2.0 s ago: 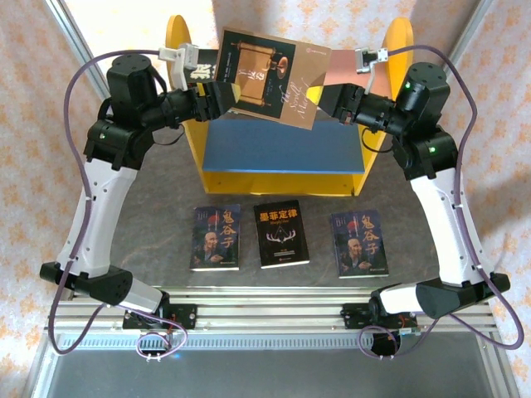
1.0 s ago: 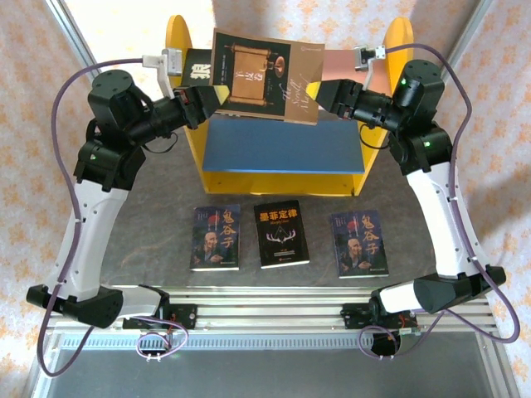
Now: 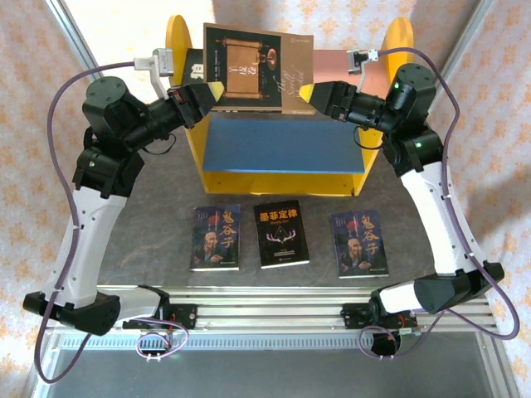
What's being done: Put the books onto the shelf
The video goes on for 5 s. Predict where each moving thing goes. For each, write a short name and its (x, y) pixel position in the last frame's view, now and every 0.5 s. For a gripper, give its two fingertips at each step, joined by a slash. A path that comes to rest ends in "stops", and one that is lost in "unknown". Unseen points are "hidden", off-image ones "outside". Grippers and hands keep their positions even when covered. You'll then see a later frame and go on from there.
brown and dark green book: (258, 70) (261, 66) (256, 69) (255, 66) (251, 62) (243, 59) (236, 57) (230, 58) (226, 59) (227, 64) (228, 65)
robot's left gripper: (216, 85)/(218, 85) (219, 82)/(220, 82) (208, 84)/(221, 84) (178, 92)/(196, 89) (183, 101)/(201, 97) stops
robot's right gripper: (300, 92)/(305, 94) (301, 90)/(302, 91) (299, 89)/(300, 89) (295, 85)/(296, 86) (285, 79)/(287, 80) (277, 75)/(278, 76) (271, 73)/(273, 74) (265, 74)/(266, 75) (260, 74)/(261, 75) (257, 71)/(264, 75) (258, 72)/(270, 76)

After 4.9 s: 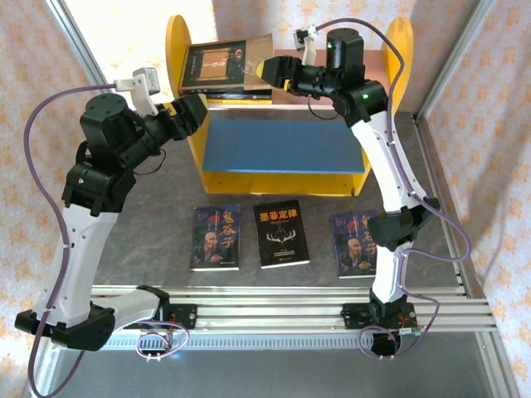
robot's left gripper: (184, 102)/(202, 98) (182, 102)/(201, 98) (180, 102)/(199, 98) (177, 102)/(196, 98) (176, 103)/(196, 98) (161, 115)/(184, 110) (153, 130)/(177, 125) (152, 134)/(177, 129) (152, 134)/(177, 129) (166, 154)/(188, 149) (199, 199)/(217, 194)
robot's right gripper: (258, 72)/(269, 76) (262, 76)/(275, 80) (265, 81)/(275, 84) (265, 84)/(273, 86) (264, 84)/(273, 86) (265, 85)/(272, 87) (267, 86)/(276, 88) (266, 88)/(275, 89) (263, 88)/(272, 89) (282, 104)/(292, 104) (301, 174)/(314, 173)

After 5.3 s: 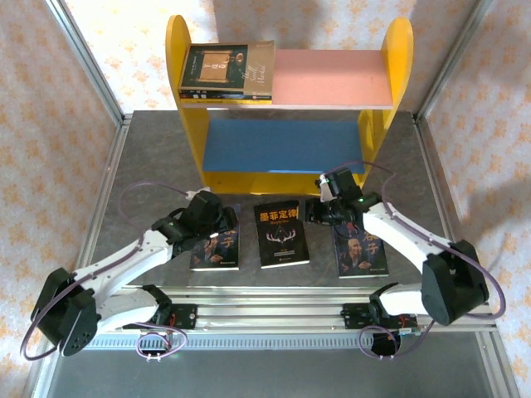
blue book with portrait: (216, 238) (216, 238) (220, 237) (227, 235) (228, 235) (232, 235) (228, 235) (224, 235) stops
robot's left gripper: (215, 221)/(232, 216) (222, 219)/(238, 213) (238, 228)/(253, 223) (249, 226)/(264, 221) (240, 224)/(257, 220) (252, 228)/(268, 225) (250, 228)/(266, 226) (242, 228)/(258, 225) (249, 222)/(265, 219) (253, 226)/(269, 225) (256, 226)/(271, 224)
robot's right gripper: (300, 214)/(311, 216) (299, 214)/(310, 216) (299, 223)/(311, 225) (293, 229)/(305, 231) (294, 228)/(306, 230) (295, 229)/(305, 230) (295, 227)/(299, 228) stops

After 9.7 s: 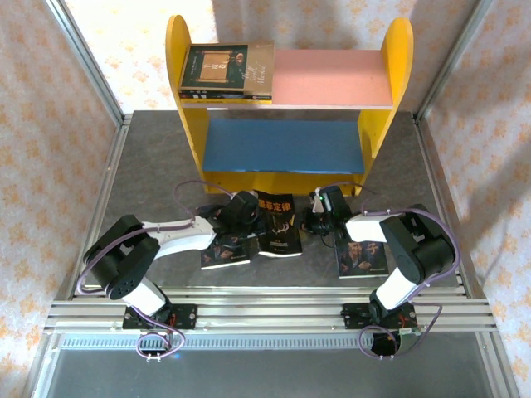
black book with antlers: (276, 225) (279, 222) (278, 221) (274, 210) (268, 183) (263, 151) (261, 140) (260, 138) (258, 142) (256, 148) (244, 150)
robot's left gripper: (262, 225)/(272, 223) (269, 223)/(276, 222) (268, 223)/(271, 222) (268, 215)/(272, 215) (260, 189)/(263, 189) (260, 153)/(263, 152) (262, 138)/(264, 136) (258, 143)/(260, 141) (250, 151)/(259, 143) (232, 152)/(244, 143) (209, 164)/(223, 156)
robot's right gripper: (294, 224)/(295, 224) (292, 223)/(296, 224) (290, 221)/(296, 224) (301, 225)/(310, 228) (309, 199)/(320, 203) (301, 167)/(317, 178) (283, 155)/(293, 170) (283, 154)/(286, 161) (286, 154)/(287, 156) (285, 151)/(286, 152) (274, 146)/(275, 147)

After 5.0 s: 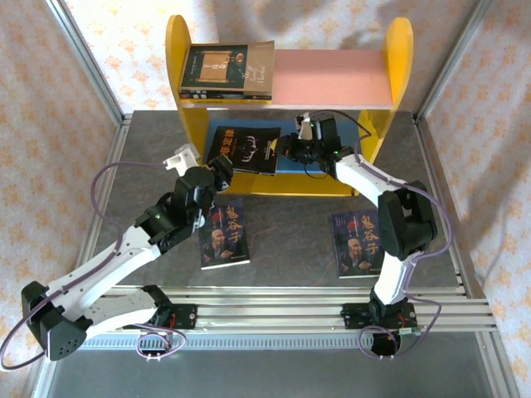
robot's left gripper: (208, 166)/(222, 158) (199, 180)/(215, 173) (197, 182)/(213, 175) stops
robot's right gripper: (274, 147)/(275, 147) (270, 146)/(271, 146) (268, 144)/(269, 144) stops

